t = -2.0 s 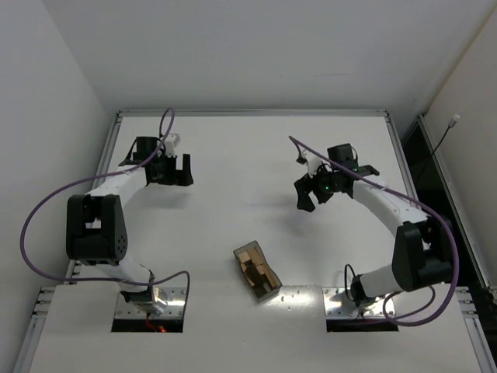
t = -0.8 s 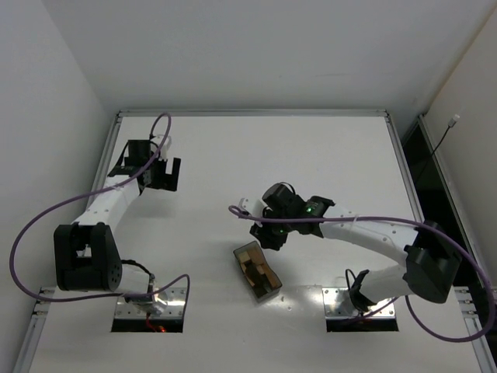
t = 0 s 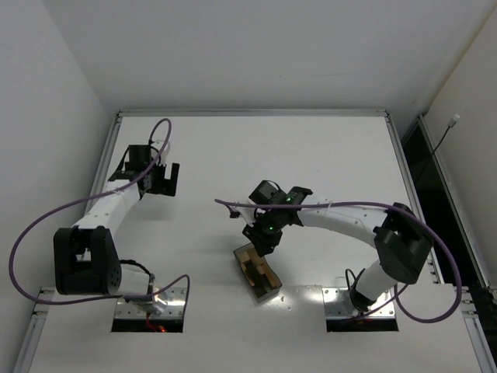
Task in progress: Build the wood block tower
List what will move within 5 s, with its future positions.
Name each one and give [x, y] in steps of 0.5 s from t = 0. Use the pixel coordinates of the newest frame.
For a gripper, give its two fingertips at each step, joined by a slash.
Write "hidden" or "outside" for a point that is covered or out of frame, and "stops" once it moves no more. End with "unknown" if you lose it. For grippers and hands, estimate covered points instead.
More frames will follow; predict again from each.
smoky transparent plastic bin: [258, 271] [258, 271] [267, 270] [276, 239] hidden hidden hidden [268, 187] stops
long light wood plank: [249, 275] [249, 275] [266, 277] [274, 248] hidden hidden hidden [270, 192] stops
long light wood plank: [269, 277] [269, 277] [281, 269] [289, 239] hidden hidden hidden [278, 189] stops
small light wood cube: [244, 257] [244, 257] [251, 264] [260, 231] hidden hidden hidden hidden [258, 188] stops
small light wood cube: [261, 269] [261, 269] [264, 261] [273, 229] hidden hidden hidden hidden [265, 185] stops
thick light wood block: [256, 257] [256, 257] [259, 257] [269, 225] hidden hidden hidden hidden [270, 183] stops
dark wood arch block: [254, 274] [254, 274] [271, 269] [280, 239] hidden hidden hidden [272, 194] [273, 212] [273, 216] [273, 216]
small dark wood block: [265, 287] [265, 287] [283, 279] [289, 251] hidden hidden hidden hidden hidden hidden hidden
robot's left gripper: [149, 184]/[174, 189] [148, 184]/[173, 188] [148, 184]/[173, 189] [150, 186]/[175, 189] [149, 181]/[175, 184] [131, 180]/[157, 178] [129, 182]/[155, 179] [129, 182]/[155, 179] [131, 183]/[157, 180] [133, 185]/[158, 182] [134, 186]/[159, 183]
robot's right gripper: [259, 255]/[260, 251] [258, 253]/[260, 250] [260, 251]/[260, 251] [271, 222]/[271, 222] [273, 173]/[273, 173] [267, 171]/[267, 171] [261, 180]/[261, 180] [248, 186]/[254, 176] [257, 182]/[272, 164] [266, 181]/[276, 161] [267, 192]/[271, 174]

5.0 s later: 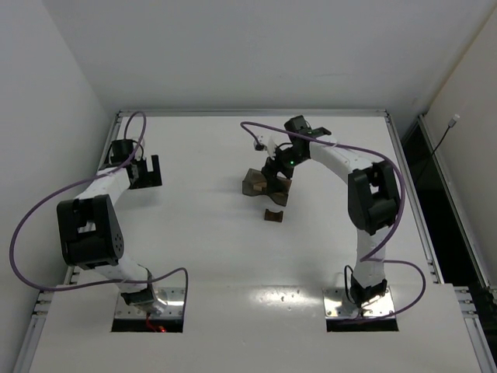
smoky transparent plastic bin: [267, 187] [267, 187] [269, 188] [268, 187] [274, 182] [297, 153] [333, 163] [325, 161] [336, 162] stops
long light wood plank: [269, 189] [270, 189] [276, 191] [276, 198] [274, 202] stops
long light wood plank: [280, 186] [281, 186] [283, 187] [275, 204] [268, 256] [266, 271] stops
small light wood cube: [258, 187] [257, 190] [252, 199] stops
small light wood cube: [265, 185] [265, 185] hidden hidden [258, 206] stops
thick light wood block: [270, 183] [267, 190] [255, 221] stops
robot's left gripper: [134, 186]/[159, 183] [134, 184]/[159, 181] [136, 186]/[161, 183] [136, 186]/[161, 183] [136, 186]/[160, 183] [137, 182]/[162, 179] [141, 180]/[165, 178] stops
robot's right gripper: [267, 192]/[271, 174] [268, 186]/[270, 179] [268, 186]/[270, 179] [272, 179]/[276, 169] [269, 184]/[273, 174] [294, 150]/[303, 145] [333, 159]/[341, 160] [328, 158]/[331, 161] [340, 154]/[354, 159] [338, 150]/[354, 146] [343, 162]/[355, 159]

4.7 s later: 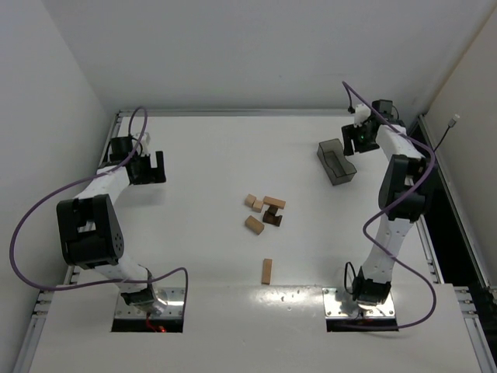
smoky transparent plastic bin: [336, 162] [340, 161] [352, 144] [363, 147] stops
long light wood plank: [274, 202] [274, 202] [274, 202] [274, 202] [274, 202] [274, 202] [274, 202] [274, 202] [274, 202] [273, 201] [267, 190]
robot's right gripper: [345, 153]/[357, 150] [349, 162]/[349, 162] [360, 146]/[360, 146] [372, 150]/[372, 150] [363, 149]/[379, 148] [349, 144]/[362, 140] [291, 189]/[295, 181] [278, 203]/[280, 195] [277, 206]/[279, 198] [277, 203]/[277, 200] [272, 194]/[273, 191]

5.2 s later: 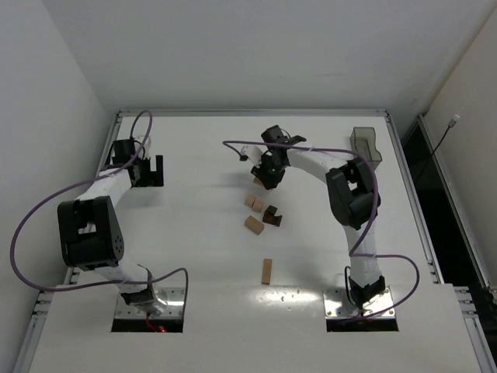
long light wood plank: [263, 183] hidden hidden [270, 178] [271, 181] [270, 182] [273, 190] stops
small light wood cube: [258, 206] [257, 210] [260, 227] [260, 229] [260, 229] [260, 229] [260, 229] [260, 229] [260, 229] hidden hidden
thick light wood block: [255, 225] [255, 225] [250, 234] [250, 234] [250, 234] [250, 234] [250, 234] [250, 234] [250, 234] hidden hidden
dark wood arch block: [272, 218] [272, 222] [273, 236] stops
small dark wood block: [272, 210] [273, 215] [281, 231] stops
robot's left gripper: [138, 181]/[163, 181] [137, 181]/[162, 182] [137, 181]/[162, 181] [137, 181]/[162, 181] [137, 179]/[162, 179] [135, 175]/[160, 176] [136, 175]/[161, 176] [139, 176]/[164, 176] [201, 192]/[216, 211] [254, 230]/[252, 256] [263, 240]/[253, 267]
robot's right gripper: [266, 187]/[268, 184] [267, 209]/[267, 206] [271, 226]/[272, 223] [270, 186]/[273, 184] [269, 187]/[273, 187] [267, 183]/[270, 183] [271, 195]/[274, 195] [258, 194]/[277, 192] [309, 151]/[335, 142] [360, 163]/[388, 160] [360, 167]/[388, 166]

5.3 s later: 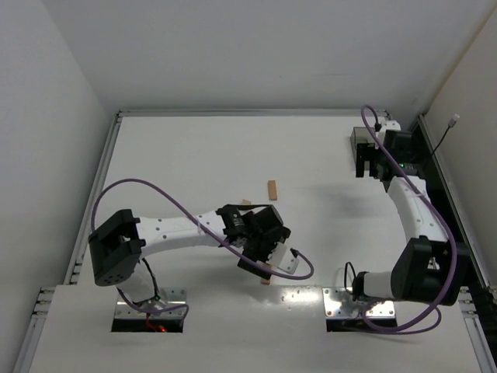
long light wood plank: [266, 271] hidden [266, 271] hidden hidden hidden hidden [303, 236] hidden [256, 183] [256, 186]
robot's left gripper: [271, 243]/[258, 269] [273, 249]/[253, 266] [272, 255]/[249, 265] [283, 257]/[259, 262] [273, 263]/[250, 264] [271, 266]/[253, 267] [269, 268]/[267, 268] [285, 254]/[281, 256] [290, 190]/[292, 193] [253, 179]/[257, 179] [256, 192]/[259, 192]
robot's right gripper: [362, 168]/[390, 168] [366, 170]/[394, 171] [370, 171]/[398, 174] [375, 174]/[402, 177] [380, 176]/[407, 181] [382, 179]/[409, 185] [384, 181]/[411, 188] [379, 182]/[404, 189] [367, 184]/[391, 191] [361, 186]/[384, 192] [357, 186]/[380, 192]

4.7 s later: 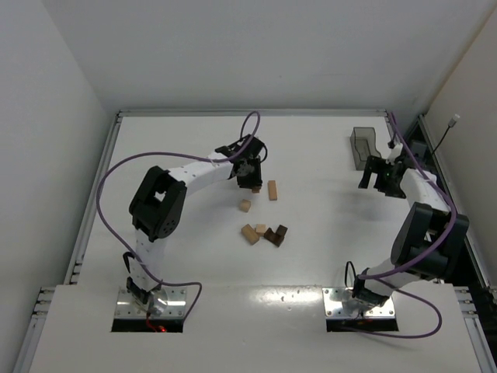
robot's left gripper: [257, 188]/[260, 187] [255, 193]/[259, 193] [254, 193]/[260, 193] [244, 194]/[265, 192] [231, 182]/[244, 180] [230, 189]/[243, 188] [237, 188]/[242, 188] [243, 187]/[246, 187] [247, 188]/[251, 188] [248, 188]/[254, 188] [249, 189]/[256, 188]
robot's right gripper: [359, 186]/[382, 192] [348, 184]/[371, 189] [327, 181]/[351, 183] [311, 182]/[335, 182] [291, 184]/[314, 184] [288, 190]/[307, 189] [290, 189]/[300, 189] [286, 189]/[295, 189] [282, 190]/[291, 189] [276, 191]/[287, 190] [274, 190]/[285, 190]

